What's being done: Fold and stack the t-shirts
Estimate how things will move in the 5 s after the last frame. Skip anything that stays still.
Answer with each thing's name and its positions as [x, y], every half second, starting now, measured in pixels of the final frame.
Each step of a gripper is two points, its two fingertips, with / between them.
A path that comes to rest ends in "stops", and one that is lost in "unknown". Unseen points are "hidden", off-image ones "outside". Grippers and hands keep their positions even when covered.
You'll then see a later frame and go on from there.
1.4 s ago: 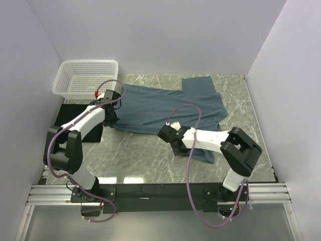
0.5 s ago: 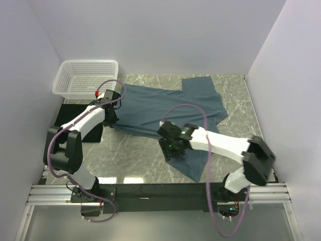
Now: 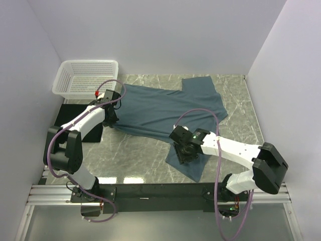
robot's right gripper: [182, 163]/[188, 161] [185, 166]/[189, 164] [184, 168]/[184, 168] [180, 158]/[188, 156] [205, 146]/[211, 150] [215, 130]/[220, 135] [220, 132]/[226, 137] [216, 140]/[221, 145] [214, 140]/[220, 145] [204, 157]/[212, 162] [204, 166]/[212, 171]

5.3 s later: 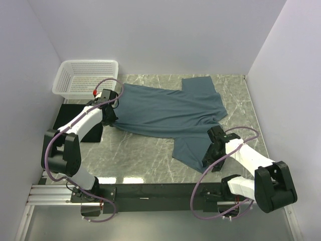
blue-grey t-shirt: [176, 119] [176, 119] [176, 119] [173, 107] [182, 81] [179, 109] [176, 136] [169, 132] [168, 128] [168, 129] [167, 131]
robot's left gripper: [111, 123]/[111, 123] [111, 123]/[111, 123] [110, 123]/[110, 123] [111, 109]/[111, 109] [98, 63]/[98, 63] [54, 65]/[54, 65] [109, 78]/[109, 78] [123, 91]/[123, 91] [121, 81]/[121, 81] [121, 83]/[121, 83] [120, 85]/[120, 85]
robot's right gripper: [204, 166]/[211, 170] [204, 162]/[211, 166] [206, 163]/[206, 163] [224, 119]/[224, 119] [269, 66]/[269, 66] outside [275, 68]/[275, 68] [229, 87]/[229, 87] [225, 80]/[225, 80] [223, 90]/[223, 90] [223, 95]/[223, 95]

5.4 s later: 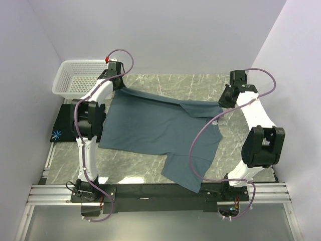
blue-grey t-shirt: [166, 134] [166, 135] [166, 136] [166, 136] [166, 136] [166, 136] [166, 137] [168, 136] [176, 132] [181, 131] [181, 131]
robot's left gripper: [119, 87]/[119, 87] [118, 91]/[118, 91] [117, 92]/[117, 92] [117, 96]/[117, 96] [115, 103]/[119, 101] [110, 110]/[124, 104] [114, 116]/[128, 109] [116, 125]/[130, 119] [117, 125]/[129, 120] [124, 108]/[132, 104] [125, 103]/[135, 98]
robot's right gripper: [221, 106]/[221, 106] [222, 109]/[222, 109] [221, 115]/[221, 115] [219, 122]/[219, 122] [216, 129]/[218, 130] [219, 116]/[226, 123] [214, 116]/[220, 122] [222, 115]/[222, 115] [231, 109]/[234, 111] [212, 98]/[217, 101] [190, 105]/[194, 108]

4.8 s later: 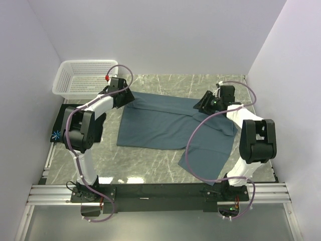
robot's left gripper: [124, 104]/[134, 99] [126, 104]/[136, 100] [128, 99]/[136, 97] [128, 99]/[129, 98] [123, 93]/[126, 92] [120, 104]/[127, 101] [114, 105]/[128, 99] [103, 121]/[118, 116] [99, 119]/[114, 114] stops
robot's right gripper: [194, 107]/[199, 110] [189, 105]/[194, 108] [189, 106]/[193, 109] [189, 108]/[193, 111] [189, 110]/[193, 113] [191, 111]/[195, 113] [212, 112]/[217, 116] [204, 123]/[210, 123] [209, 127]/[214, 125] [212, 125]/[212, 125] [210, 114]/[210, 114]

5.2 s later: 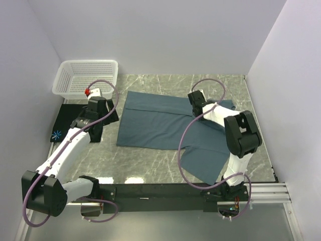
robot's right gripper: [208, 118]/[209, 117] [206, 124]/[209, 122] [206, 124]/[209, 123] [208, 123]/[208, 123] [218, 113]/[219, 113] [223, 122]/[231, 130] [220, 124]/[226, 132] [220, 122]/[224, 128] [223, 112]/[223, 112] [225, 101]/[225, 101] [223, 100]/[226, 104]

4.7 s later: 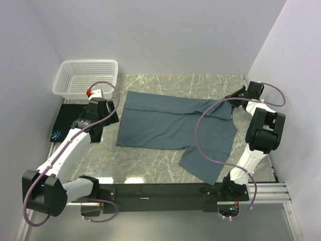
robot's right gripper: [226, 98]/[226, 98] [217, 102]/[220, 105] [210, 108]/[212, 112] [210, 110]/[210, 111] [209, 112]/[209, 112] [208, 118]/[208, 119] [205, 123]/[205, 123] [204, 127]/[204, 127] [205, 128]/[208, 131] [227, 114]/[233, 120] [222, 112]/[227, 117]

